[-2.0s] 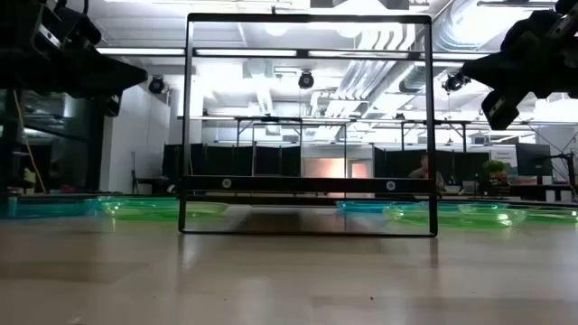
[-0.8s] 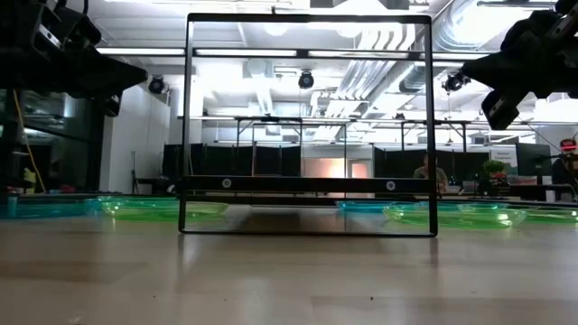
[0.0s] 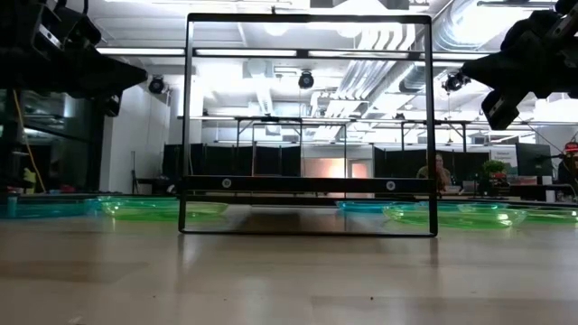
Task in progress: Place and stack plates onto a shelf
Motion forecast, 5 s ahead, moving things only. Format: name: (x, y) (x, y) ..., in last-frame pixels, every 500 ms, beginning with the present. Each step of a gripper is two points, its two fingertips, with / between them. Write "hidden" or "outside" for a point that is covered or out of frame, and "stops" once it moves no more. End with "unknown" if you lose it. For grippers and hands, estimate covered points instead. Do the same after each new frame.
translucent blue plate: (135, 204) (135, 204) (135, 204) (135, 204) (135, 204) (135, 204) (135, 204) (137, 203) (142, 199) (150, 191) (163, 174)
robot's left gripper: (147, 77)/(147, 77) (147, 72)/(147, 72) (176, 44)/(176, 44) (179, 115)/(182, 114) (129, 165)/(143, 166) (104, 181)/(126, 181) (83, 204)/(107, 204) (94, 207)/(109, 206) (107, 195)/(108, 195) (116, 176)/(116, 176) (118, 172)/(118, 172)

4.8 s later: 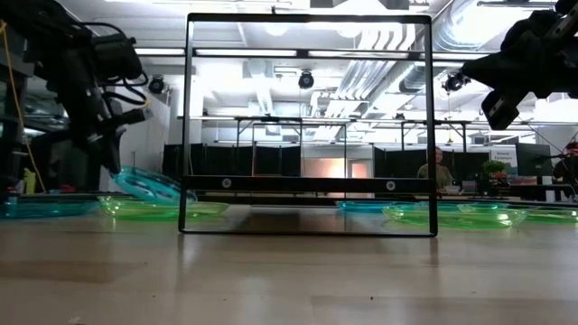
translucent blue plate: (154, 186) (177, 155) (219, 135) (289, 130) (295, 160) (293, 177) stops
robot's left gripper: (118, 172)/(118, 172) (130, 159)/(130, 159) (172, 109)/(172, 109) (255, 129)/(255, 129) (254, 180)/(254, 180) (259, 179)/(260, 178) (255, 173)/(265, 163) (224, 130)/(235, 117) (206, 57)/(205, 36) (204, 46)/(201, 25) (204, 47)/(201, 25)
robot's right gripper: (464, 70)/(464, 70) (464, 70)/(464, 70) (464, 70)/(464, 70) (464, 70)/(464, 70) (464, 70)/(464, 70) (464, 70)/(464, 70) (464, 70)/(464, 70) (464, 70)/(464, 70) (464, 70)/(464, 70) (455, 35)/(455, 36) (435, 63)/(437, 73)

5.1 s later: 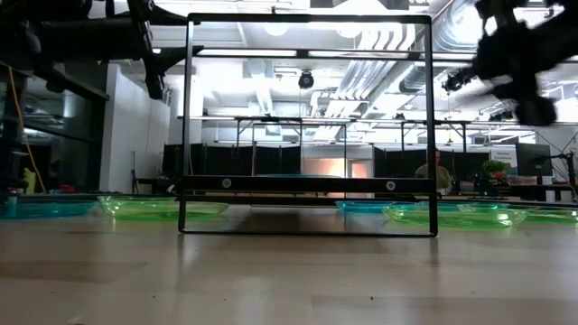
robot's left gripper: (204, 47)/(201, 25) (205, 49)/(202, 27) (205, 52)/(202, 31) (205, 59)/(203, 38) stops
robot's right gripper: (458, 88)/(465, 104) (514, 182)/(542, 195) (510, 212)/(540, 224) (495, 215)/(524, 227) (503, 220)/(505, 221) (519, 174)/(519, 174) (526, 167)/(533, 170) (485, 203)/(515, 223) (499, 225)/(509, 231) (506, 189)/(507, 189) (523, 180)/(525, 181)

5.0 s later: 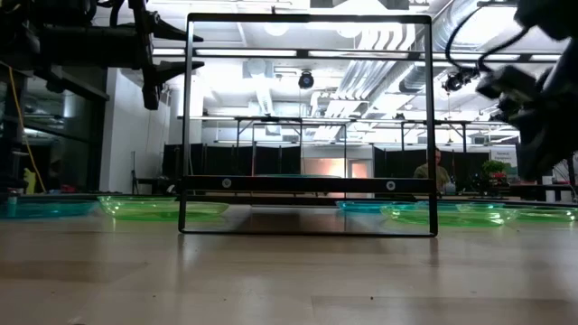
translucent green plate: (449, 215) (449, 215) (455, 211) (461, 207) (445, 194) (394, 166) (343, 139) (309, 149) (301, 165) (300, 169) (300, 170)
robot's right gripper: (523, 180)/(525, 181) (501, 207)/(534, 221) (478, 216)/(509, 231) (503, 223)/(504, 223) (503, 167)/(503, 167) (477, 116)/(477, 116) (389, 135)/(389, 135) (357, 154)/(357, 154) (354, 151)/(360, 159) (379, 108)/(393, 125) (404, 148)/(421, 160)

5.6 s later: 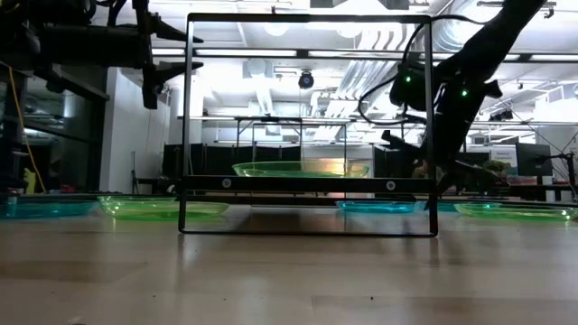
translucent blue plate: (377, 207) (378, 205) (390, 194) (401, 156) (337, 135) (306, 155) (300, 165) (302, 168) (302, 169) (300, 171) (299, 174)
robot's right gripper: (404, 201)/(423, 210) (417, 213)/(423, 215) (424, 182)/(424, 182) (440, 143)/(440, 143) (370, 136)/(370, 136) (341, 157)/(341, 157) (338, 160)/(338, 160) (340, 163)/(340, 163) (337, 160)/(343, 165) (327, 149)/(340, 162) (327, 145)/(340, 158)

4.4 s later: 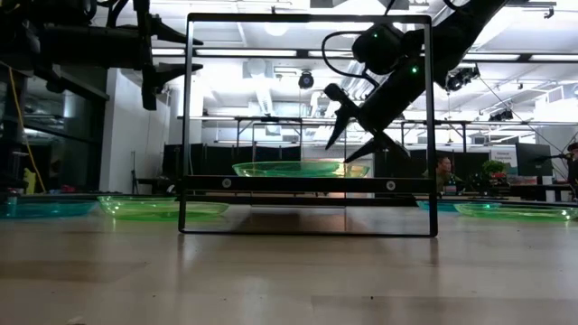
translucent green plate: (165, 211) (165, 211) (165, 211) (165, 211) (165, 211) (167, 211) (172, 210) (175, 197) (206, 134) (257, 103) (290, 129)
robot's left gripper: (203, 66)/(204, 45) (203, 66)/(204, 45) (204, 64)/(204, 43) (206, 86)/(211, 69) (153, 177)/(165, 170) (156, 205)/(167, 201) (153, 211)/(161, 209) (153, 182)/(153, 182) (162, 129)/(162, 129) (222, 97)/(222, 97) (246, 134)/(246, 134)
robot's right gripper: (327, 150)/(340, 164) (327, 150)/(340, 164) (345, 65)/(352, 83) (370, 32)/(376, 50) (373, 39)/(379, 57) (374, 41)/(381, 60) (374, 42)/(381, 60) (374, 43)/(381, 61) (374, 43)/(381, 61) (376, 48)/(384, 65) (376, 50)/(384, 66)

